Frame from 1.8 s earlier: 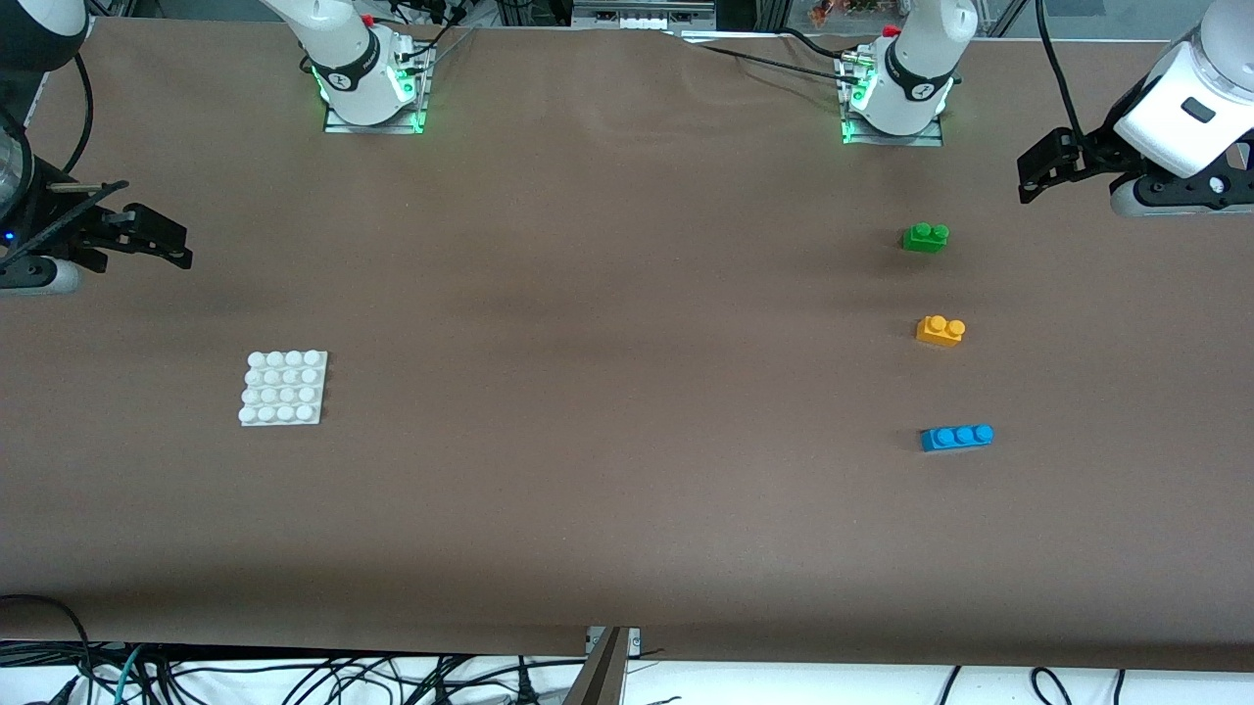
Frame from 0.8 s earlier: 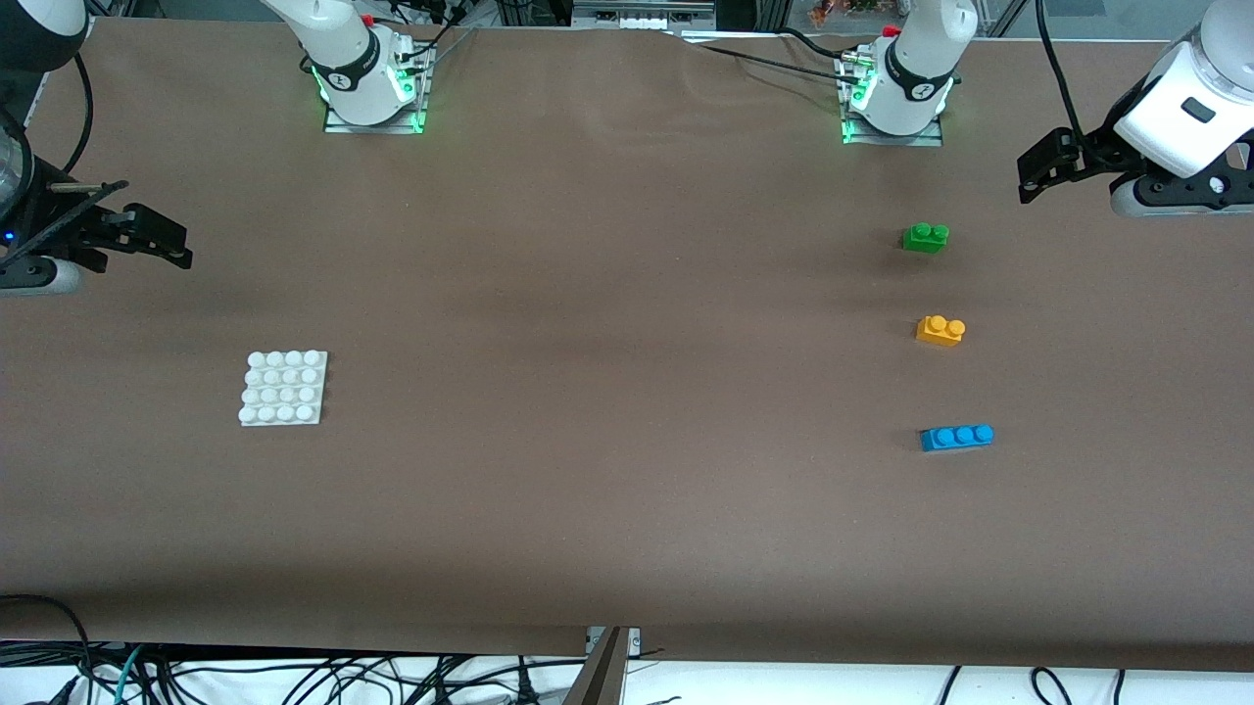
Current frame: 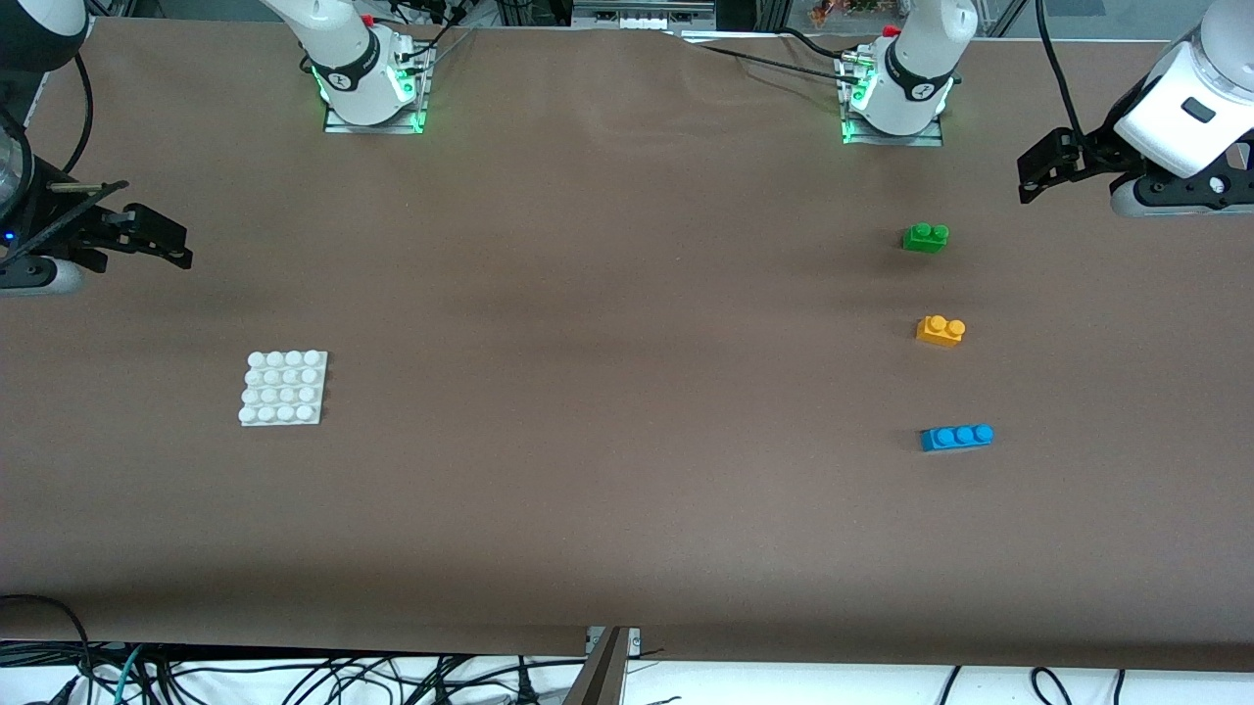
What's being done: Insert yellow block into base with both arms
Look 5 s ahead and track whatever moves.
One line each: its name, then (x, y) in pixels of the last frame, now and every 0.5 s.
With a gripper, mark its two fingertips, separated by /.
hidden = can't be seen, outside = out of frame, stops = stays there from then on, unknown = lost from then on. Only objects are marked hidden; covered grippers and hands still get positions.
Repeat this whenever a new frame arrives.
robot's right gripper: (107, 265)/(184, 262) (107, 265)/(184, 262) (107, 265)/(184, 262) (107, 265)/(184, 262) (107, 265)/(184, 262) (107, 265)/(184, 262) (116, 273)/(192, 270) (132, 297)/(204, 296) (149, 339)/(215, 341) (192, 368)/(250, 371) (213, 383)/(268, 386)

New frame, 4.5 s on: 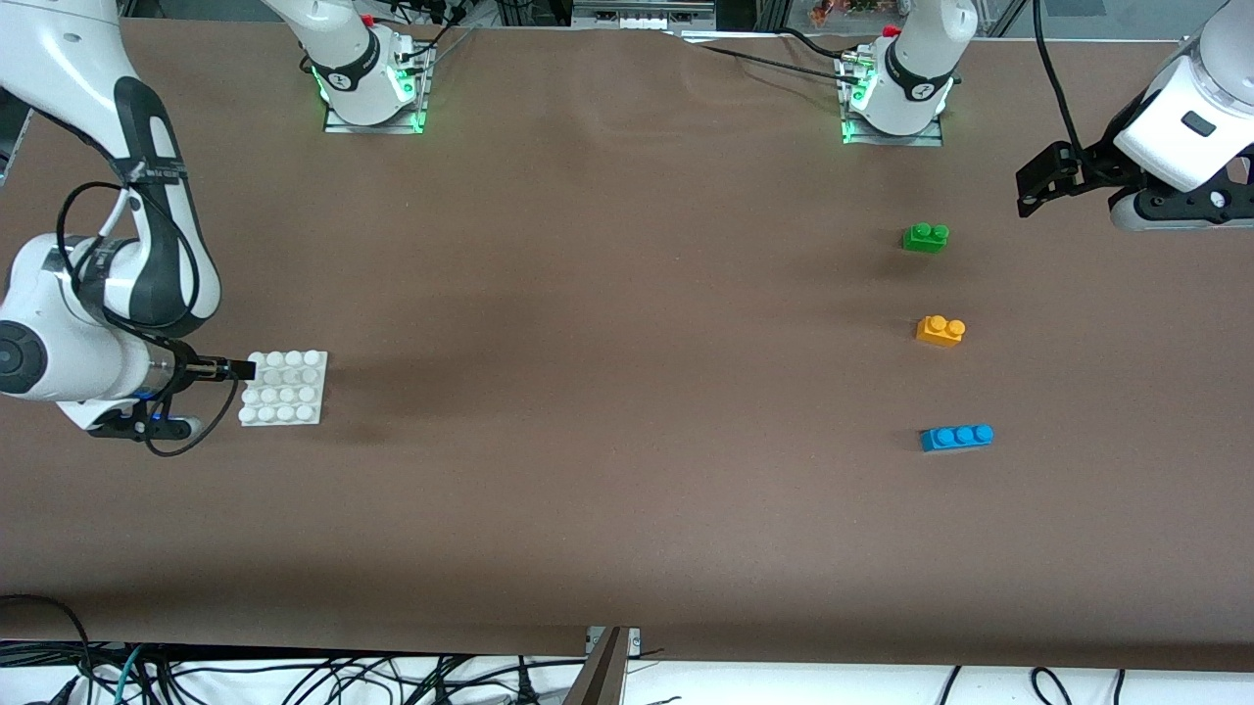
white studded base plate: (284, 388) (284, 388) (284, 388) (284, 388) (284, 388) (284, 388) (284, 388) (286, 388) (320, 390) (371, 391) (415, 388)
robot's right gripper: (190, 367)/(248, 370) (212, 383)/(267, 385) (222, 383)/(276, 386) (235, 383)/(287, 386) (243, 382)/(295, 385) (245, 379)/(296, 381) (245, 381)/(297, 381) (246, 381)/(298, 382) (285, 390)/(335, 389) (333, 394)/(383, 390) (379, 390)/(429, 387)

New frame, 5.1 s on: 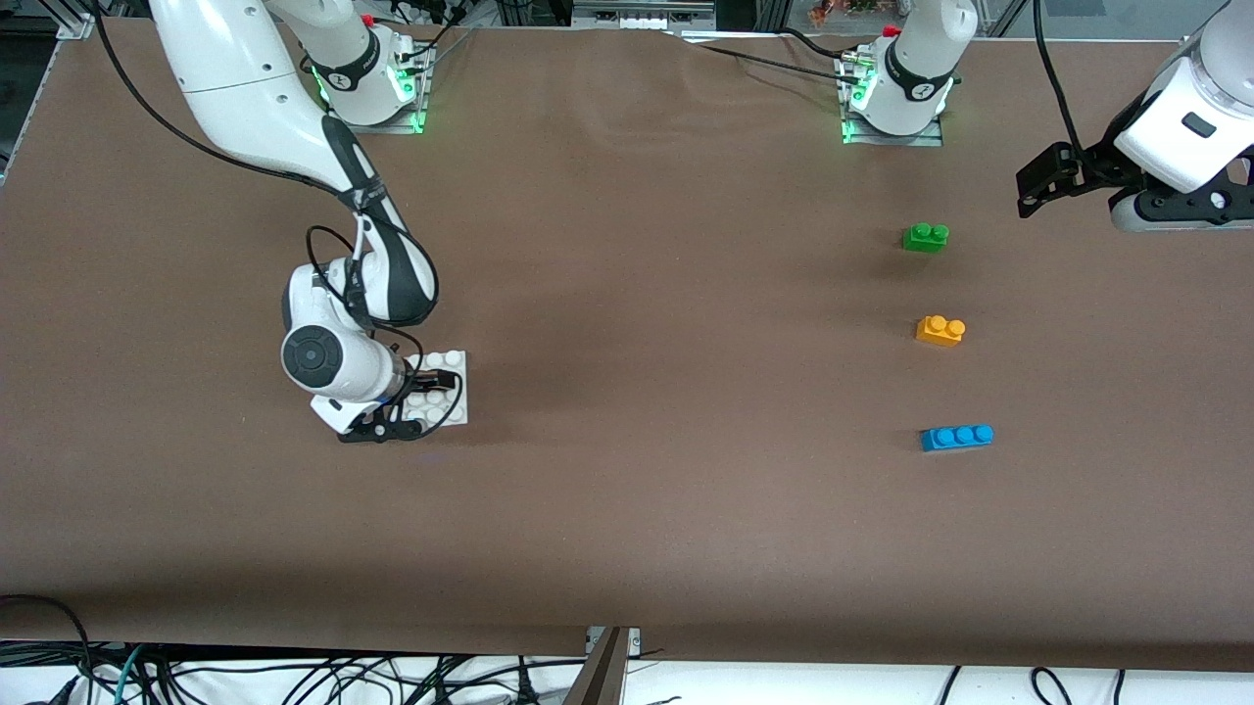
white studded base plate: (427, 388) (482, 378) (534, 369) (579, 352) (614, 339) (620, 338) stops
robot's left gripper: (1024, 209)/(1107, 207) (1024, 209)/(1107, 207) (1023, 210)/(1107, 208) (1023, 210)/(1106, 208) (1023, 211)/(1106, 209) (1023, 211)/(1106, 209) (1038, 223)/(1119, 219) stops
robot's right gripper: (390, 389)/(440, 386) (445, 377)/(495, 376) (496, 364)/(545, 366) (543, 351)/(592, 350) (580, 338)/(629, 337) (588, 334)/(637, 333) (591, 332)/(640, 331) (596, 335)/(645, 332) (601, 340)/(652, 336) (561, 366)/(615, 357) (470, 400)/(532, 394)

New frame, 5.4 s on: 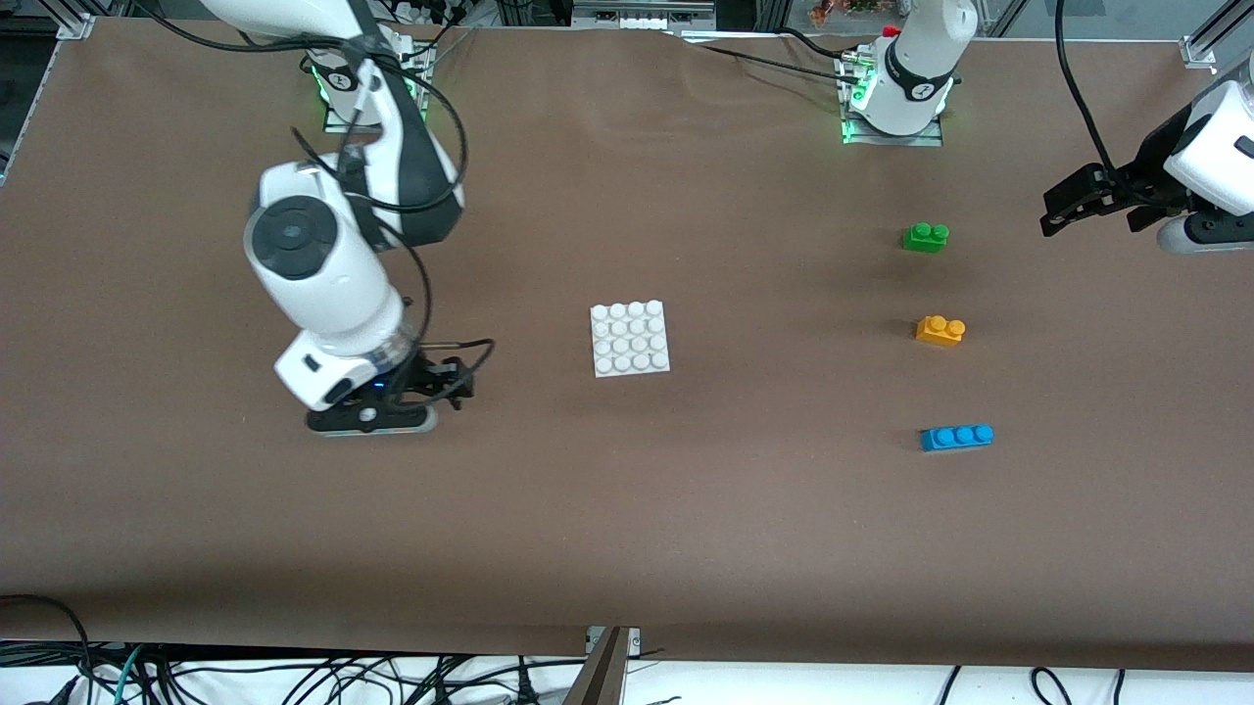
robot's left gripper: (1046, 227)/(1126, 222) (1045, 227)/(1125, 222) (1039, 226)/(1119, 222) (1037, 229)/(1117, 225) (1005, 282)/(1078, 278) (982, 315)/(1047, 314) (957, 328)/(1016, 329) (947, 328)/(1000, 335) (927, 328)/(977, 336) (918, 323)/(966, 331) (918, 323)/(958, 329)
robot's right gripper: (385, 405)/(452, 402) (242, 383)/(315, 382) (159, 337)/(233, 335) (97, 319)/(174, 319) (86, 311)/(161, 313) (64, 307)/(141, 309) stops

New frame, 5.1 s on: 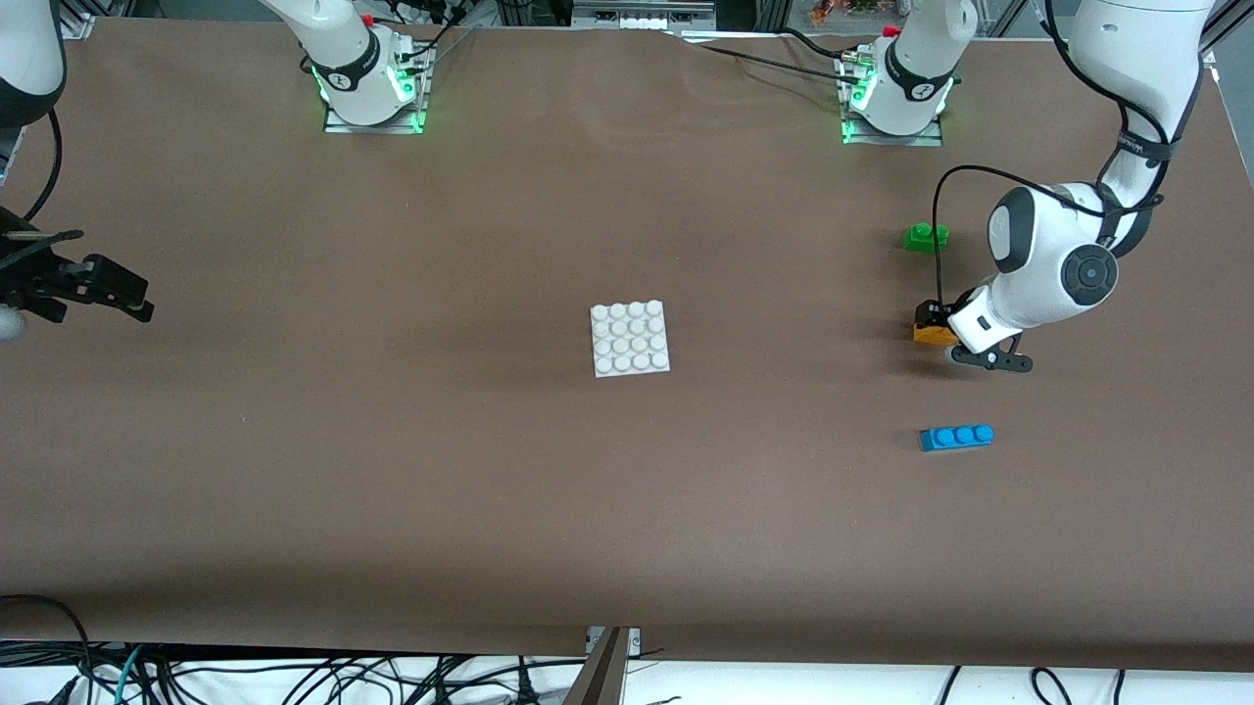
yellow block: (937, 331) (941, 340) (891, 346) (837, 347) hidden hidden hidden hidden hidden hidden hidden
robot's left gripper: (921, 323)/(954, 329) (926, 332)/(961, 336) (884, 340)/(919, 344) (753, 339)/(790, 339) (653, 336)/(690, 334) (619, 321)/(655, 318) (610, 313)/(645, 309) stops

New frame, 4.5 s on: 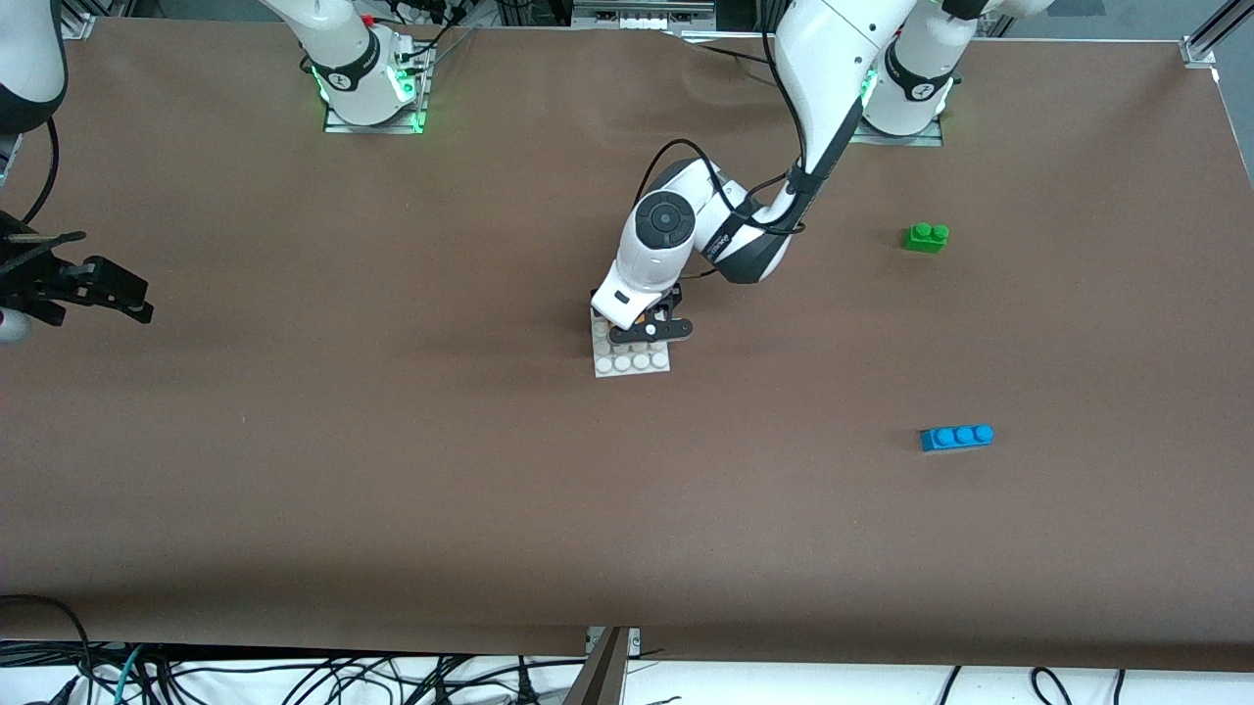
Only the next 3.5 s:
robot's left gripper: (610, 315)/(645, 311) (610, 317)/(646, 312) (603, 323)/(651, 314) (619, 324)/(672, 312) (724, 333)/(782, 315) (846, 283)/(910, 273) (971, 255)/(1044, 252) (1035, 248)/(1108, 248)

